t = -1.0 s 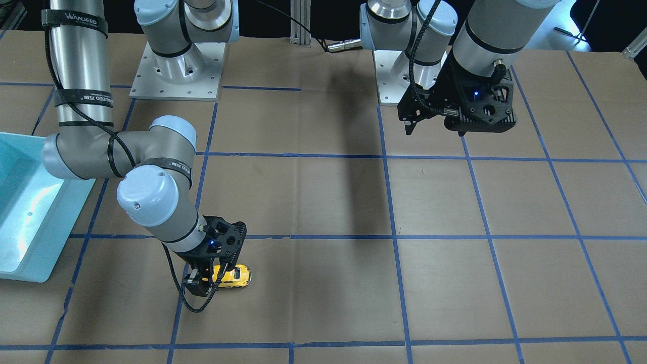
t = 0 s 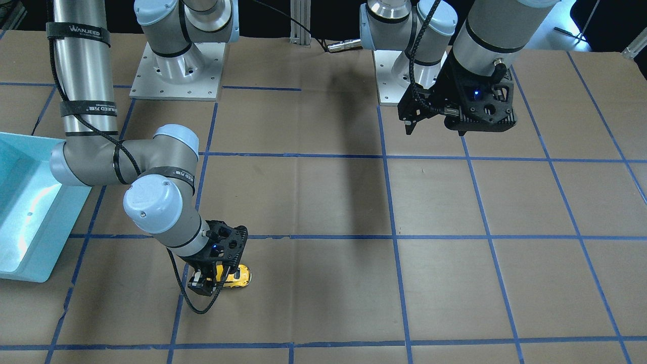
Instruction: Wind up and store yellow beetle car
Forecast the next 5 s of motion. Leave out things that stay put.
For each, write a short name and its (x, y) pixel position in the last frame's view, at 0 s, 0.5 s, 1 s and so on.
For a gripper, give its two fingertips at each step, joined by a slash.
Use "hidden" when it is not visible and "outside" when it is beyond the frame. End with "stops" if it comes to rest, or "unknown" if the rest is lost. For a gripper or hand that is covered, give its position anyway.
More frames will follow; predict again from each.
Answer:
yellow beetle toy car: (231, 276) (232, 275) (177, 254) (112, 229) (47, 205) (27, 193) (23, 187) (22, 185) (24, 190) (29, 193) (31, 194)
robot's left gripper: (457, 133)/(409, 132) (457, 133)/(409, 132) (458, 133)/(410, 132) (458, 133)/(411, 132) (459, 133)/(411, 132) (459, 133)/(411, 132) (459, 133)/(411, 132) (459, 132)/(411, 131) (459, 133)/(411, 132) (465, 143)/(415, 142) (466, 144)/(417, 143)
robot's right gripper: (229, 251)/(217, 285) (227, 260)/(220, 280) (211, 259)/(199, 279) (129, 247)/(106, 263) (55, 197)/(28, 205) (18, 171)/outside (26, 180)/(6, 178) (29, 183)/(11, 180) (29, 190)/(11, 187) (17, 190)/outside (12, 173)/outside

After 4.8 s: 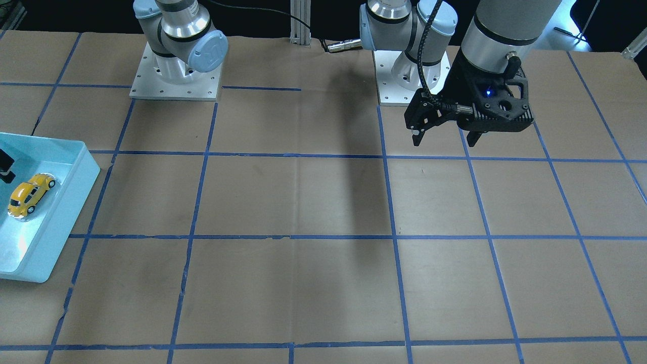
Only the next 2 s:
robot's right gripper: (10, 180)/outside (32, 156)/outside (102, 137)/(54, 128) (133, 124)/(83, 115) (155, 125)/(105, 116)

